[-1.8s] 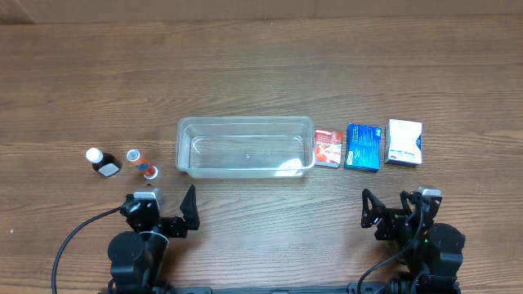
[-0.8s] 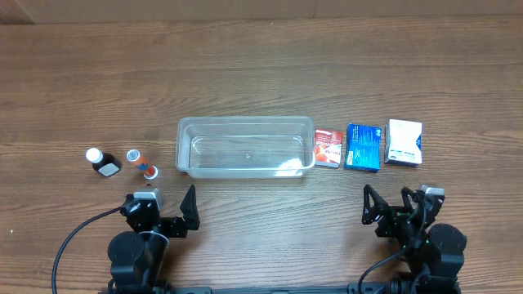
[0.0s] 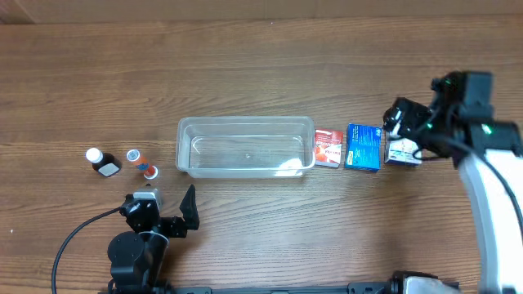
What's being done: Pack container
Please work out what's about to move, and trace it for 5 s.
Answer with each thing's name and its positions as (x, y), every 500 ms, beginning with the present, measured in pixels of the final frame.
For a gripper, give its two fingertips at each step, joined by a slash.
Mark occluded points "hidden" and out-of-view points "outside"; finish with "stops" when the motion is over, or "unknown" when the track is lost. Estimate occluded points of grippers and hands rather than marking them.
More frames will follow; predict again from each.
white box: (404, 143) (404, 144) (408, 147) (356, 122) (315, 134) (287, 152) stops
blue box: (363, 148) (363, 148) (363, 148) (363, 148) (363, 148) (363, 148) (363, 148) (366, 146) (305, 136) (254, 137) (253, 146)
robot's right gripper: (385, 117)/(424, 134) (387, 140)/(422, 153) (393, 142)/(425, 156) (381, 120)/(406, 128) (274, 150)/(297, 151) (280, 139)/(316, 139) (355, 137)/(395, 144) (352, 149)/(378, 155) (276, 137)/(306, 136) (242, 142)/(269, 143) (242, 153)/(272, 153)

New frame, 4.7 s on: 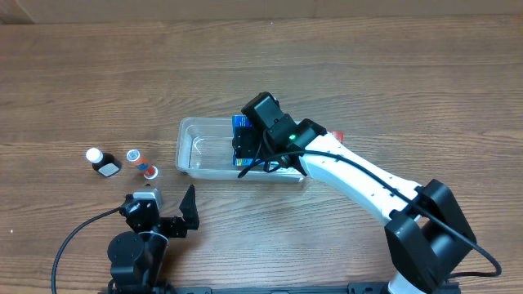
clear plastic container: (246, 149) (248, 149) (248, 149) (241, 150) (230, 151) (229, 151) (229, 152) (228, 152) (228, 153) (228, 153) (242, 153)
white box: (288, 153) (291, 150) (291, 150) (284, 151) (273, 152) (273, 152) (273, 153) (272, 153) (272, 154) (272, 154) (284, 152)
blue box: (249, 140) (256, 150) (255, 151) (249, 152) (239, 153) (239, 153) (239, 154) (239, 155) (239, 155) hidden (249, 155)
red box: (328, 148) (328, 148) (328, 148) (327, 148) (327, 148) (308, 148) (263, 147) (217, 147) hidden (196, 160) (208, 160)
robot's right gripper: (237, 143)/(264, 143) (246, 143)/(277, 142) (347, 105)/(384, 119) (305, 140)/(336, 147) (316, 144)/(352, 150) (319, 158)/(344, 162) (274, 136)/(301, 133) (195, 161)/(220, 153) (190, 161)/(220, 152) (234, 150)/(261, 147) (260, 145)/(289, 145)

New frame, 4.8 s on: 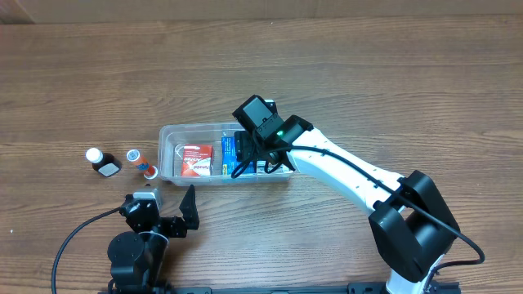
clear plastic container: (228, 153) (263, 153) (292, 148) stops
white box: (272, 154) (302, 150) (328, 150) stops
blue box: (239, 155) (266, 154) (293, 151) stops
red box: (196, 160) (226, 161) (253, 155) stops
robot's left gripper: (151, 187)/(191, 187) (150, 187)/(191, 187) (151, 187)/(191, 187) (151, 187)/(191, 187) (153, 187)/(193, 187) (155, 187)/(195, 188) (147, 193)/(187, 185) (110, 145)/(157, 131) (103, 167)/(145, 151) (119, 162)/(150, 152) (130, 162)/(146, 158)
robot's right gripper: (242, 147)/(272, 145) (288, 142)/(317, 144) (304, 116)/(338, 118) (428, 93)/(467, 125) stops

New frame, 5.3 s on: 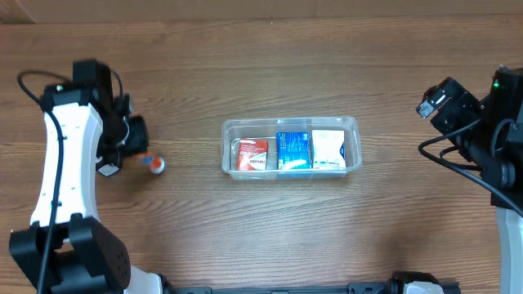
orange tube: (147, 158) (248, 114) (271, 135) (266, 134) (268, 132) (268, 131) (268, 131) (268, 131) (268, 131) (268, 131) hidden
dark bottle with white cap: (104, 163) (104, 163) (104, 163) (104, 163) (104, 163) (104, 163) (104, 162) (105, 160) (186, 154) (261, 149) (265, 152)
robot's left gripper: (137, 154)/(144, 152) (252, 113)/(260, 115) (263, 131)/(270, 133) (261, 127)/(268, 129) (230, 100)/(258, 107) (90, 146)/(120, 133) (83, 167)/(109, 150) (96, 165)/(112, 155) (149, 131)/(158, 128) (249, 152)/(257, 154) (257, 144)/(265, 147)

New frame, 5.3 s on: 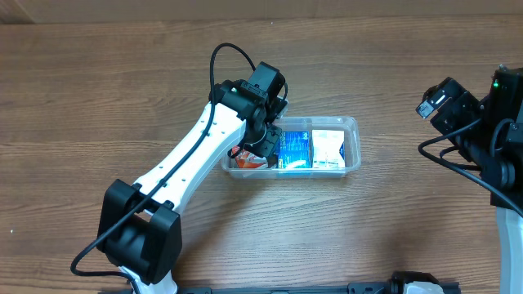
robot's left gripper: (257, 145)/(264, 148) (250, 145)/(268, 154) (203, 115)/(229, 119) (63, 140)/(116, 115) (65, 139)/(118, 114) (66, 139)/(118, 114) (66, 139)/(118, 114) (60, 134)/(114, 109) (120, 172)/(164, 162) (145, 199)/(184, 194) (146, 200)/(185, 195)
robot's right gripper: (427, 93)/(466, 126) (427, 94)/(466, 126) (427, 93)/(466, 126) (427, 94)/(466, 126) (446, 128)/(495, 151) (392, 181)/(433, 193) (383, 186)/(421, 196) stops

